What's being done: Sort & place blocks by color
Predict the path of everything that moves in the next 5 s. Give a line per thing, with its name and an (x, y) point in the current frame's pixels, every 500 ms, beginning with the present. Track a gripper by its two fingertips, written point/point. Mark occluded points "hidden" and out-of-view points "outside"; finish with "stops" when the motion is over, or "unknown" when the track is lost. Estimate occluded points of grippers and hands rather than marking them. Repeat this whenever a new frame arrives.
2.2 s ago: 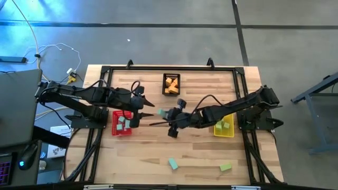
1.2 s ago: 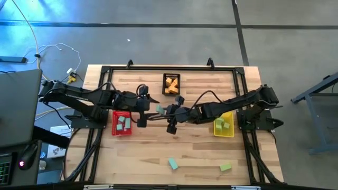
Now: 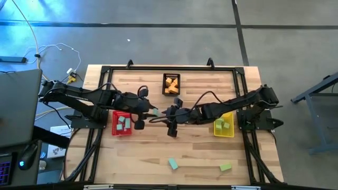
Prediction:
teal block: (155, 112) (143, 115) hidden hidden hidden hidden hidden hidden hidden hidden hidden
robot's left gripper: (158, 111)/(157, 115) (138, 113)/(138, 117) (120, 116)/(122, 120) (121, 119)/(122, 123) (120, 117)/(122, 123) (123, 116)/(124, 123) (135, 116)/(135, 123) (136, 116)/(136, 123) (136, 116)/(138, 122) (141, 121)/(143, 127) (141, 124)/(143, 130)
robot's right gripper: (160, 120)/(162, 113) (161, 121)/(163, 113) (162, 121)/(164, 114) (162, 120)/(164, 113) (165, 122)/(167, 115) (170, 130)/(173, 123) (187, 144)/(190, 138) (200, 159)/(202, 152) (208, 166)/(209, 158) (220, 173)/(220, 165) (227, 174)/(225, 167)

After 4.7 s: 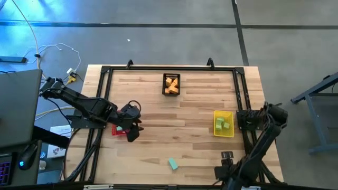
robot's left gripper: (141, 123)/(143, 129) (141, 125)/(143, 131) (141, 125)/(143, 131) (142, 124)/(142, 131) (141, 126)/(141, 133) (137, 134)/(137, 141) (138, 136)/(137, 144) (137, 139)/(136, 146) stops
robot's right gripper: (224, 175)/(223, 167) (226, 172)/(225, 164) (227, 171)/(226, 165) (223, 168)/(224, 165) (215, 146)/(217, 144) (215, 132)/(219, 130) (212, 124)/(215, 122) (225, 121)/(228, 119) (223, 126)/(227, 124) (223, 125)/(227, 123) (224, 126)/(230, 124)

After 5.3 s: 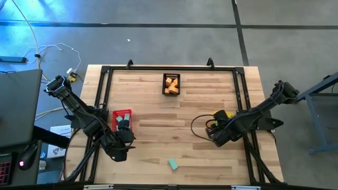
robot's right gripper: (213, 126)/(220, 124) (190, 133)/(194, 128) (174, 136)/(176, 129) (170, 138)/(173, 131) (180, 145)/(185, 140) (177, 147)/(182, 142) (164, 157)/(168, 152) (162, 161)/(165, 156) (161, 162)/(164, 157) (168, 156)/(172, 151) (169, 162)/(173, 157)

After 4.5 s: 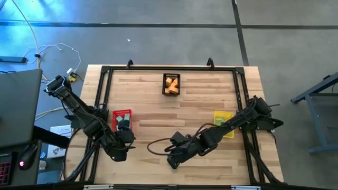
robot's right gripper: (168, 156)/(172, 151) (168, 162)/(173, 157) (168, 163)/(173, 158) (169, 163)/(174, 158) (169, 163)/(174, 158) (173, 159)/(178, 155) (180, 160)/(184, 156) (178, 158)/(182, 154) (172, 152)/(175, 149) (162, 145)/(164, 141) (152, 145)/(154, 140)

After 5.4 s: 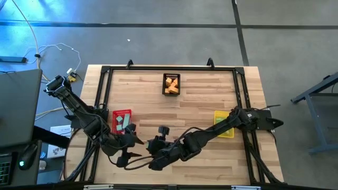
teal block: hidden (145, 150) (144, 148) (143, 147) (143, 145) hidden hidden hidden hidden hidden (122, 122)
robot's left gripper: (144, 145)/(142, 155) (148, 143)/(145, 154) (149, 146)/(146, 157) (150, 146)/(148, 154) (147, 147)/(146, 152) (130, 131)/(130, 135) (122, 120)/(123, 124) (120, 122)/(121, 126) (124, 121)/(125, 127) (134, 124)/(133, 131) (133, 125)/(131, 131)
robot's right gripper: (147, 148)/(148, 143) (142, 152)/(143, 147) (141, 151)/(142, 146) (140, 151)/(141, 146) (141, 151)/(143, 142) (144, 148)/(146, 137) (147, 145)/(150, 135) (149, 143)/(151, 133) (151, 142)/(153, 132) (168, 123)/(173, 115) (174, 119)/(178, 111)

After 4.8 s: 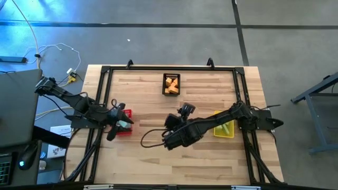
robot's left gripper: (134, 124)/(132, 131) (133, 128)/(129, 135) (130, 128)/(126, 135) (128, 120)/(125, 127) (129, 115)/(127, 121) stops
robot's right gripper: (173, 118)/(178, 110) (176, 116)/(180, 108) (196, 99)/(203, 91) (208, 102)/(213, 96) (210, 112)/(210, 105) (211, 116)/(211, 109) (212, 115)/(212, 108) stops

